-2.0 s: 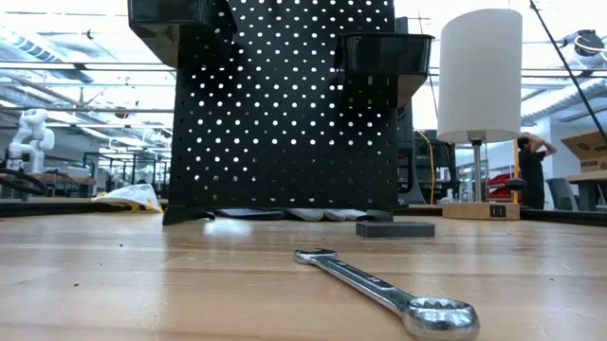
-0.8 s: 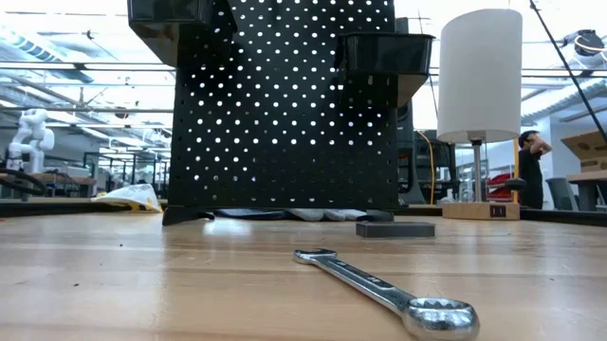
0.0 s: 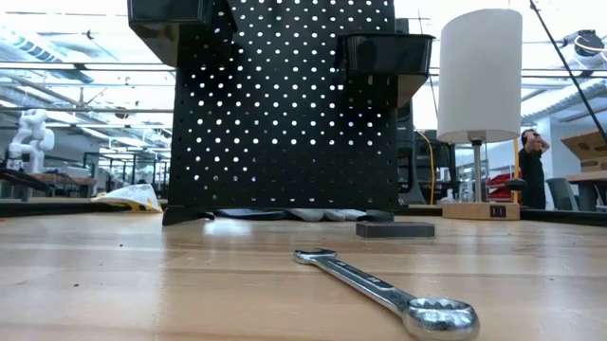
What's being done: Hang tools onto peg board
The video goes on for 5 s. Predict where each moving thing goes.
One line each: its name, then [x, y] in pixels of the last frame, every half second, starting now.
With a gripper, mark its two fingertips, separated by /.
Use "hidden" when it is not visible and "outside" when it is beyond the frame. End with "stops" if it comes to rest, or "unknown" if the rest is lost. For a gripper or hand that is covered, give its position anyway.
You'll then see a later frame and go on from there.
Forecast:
silver combination wrench: [381, 291] [381, 291] [381, 291] [365, 288] [352, 279] [334, 274] [314, 274] [303, 275] stops
robot's right gripper: outside outside [365, 204]/[369, 210] outside/[374, 330] outside outside [308, 270]/[309, 263] [302, 273]/[308, 249] [290, 263]/[300, 243] [290, 260]/[299, 242] [317, 268]/[319, 246]

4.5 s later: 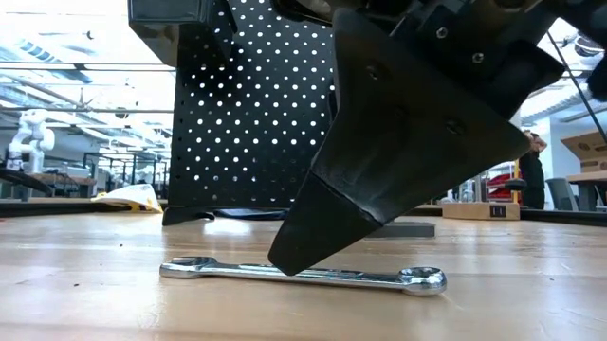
robot's right gripper: [290, 260]/[299, 242] [317, 268]/[319, 246] [321, 268]/[323, 247] [320, 267]/[322, 246] [284, 252]/[295, 236] [277, 258]/[284, 238] [304, 305]/[308, 286] [316, 339]/[316, 338] [304, 277]/[304, 276] [287, 237]/[287, 237] [286, 184]/[286, 184]

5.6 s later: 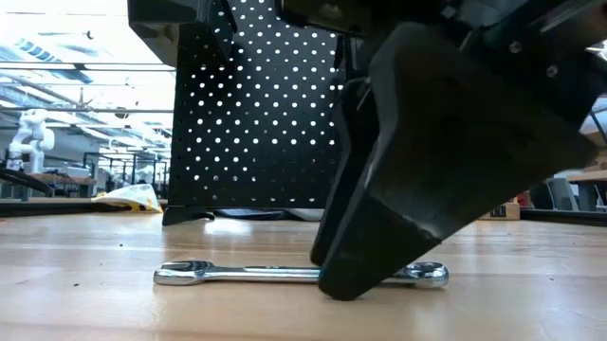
silver combination wrench: [301, 275] [291, 271] [287, 270] [317, 272] [322, 271] [309, 263] [303, 259] [305, 260] [305, 260] [305, 260] [298, 262]
robot's left gripper: outside outside outside outside outside outside [85, 91]/[65, 76] [139, 252]/[128, 249] [158, 246]/[114, 225] [185, 233]/[155, 211] [211, 246]/[186, 223]
robot's right gripper: [339, 297]/[327, 269] [333, 301]/[332, 299] [327, 293]/[327, 292] [388, 256]/[377, 248] [436, 279]/[401, 252] [491, 301]/[460, 283] [484, 312]/[483, 312] [479, 312]/[479, 312] [477, 312]/[477, 312] [474, 311]/[474, 311] [472, 310]/[472, 310]

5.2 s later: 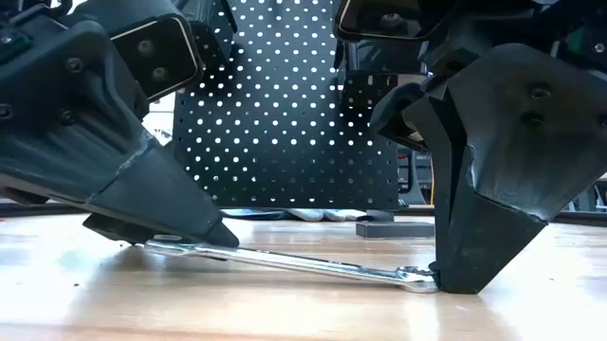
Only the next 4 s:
silver combination wrench: [295, 263] [297, 263] [292, 260] [287, 254] [291, 252] [304, 255] [318, 258] [312, 257] [296, 254]
robot's left gripper: [232, 262]/[210, 242] [184, 309]/[145, 304] [158, 335]/[124, 338] outside [148, 339]/outside [187, 312]/[182, 314] [214, 292]/[210, 294] [214, 266]/[210, 268] [210, 259]/[206, 260]
robot's right gripper: [471, 310]/[471, 310] [467, 309]/[467, 309] [466, 308]/[466, 308] [465, 309]/[465, 309] [402, 254]/[384, 242] [284, 219]/[281, 207] [270, 243]/[272, 235] [288, 297]/[288, 287] [283, 296]/[283, 295]

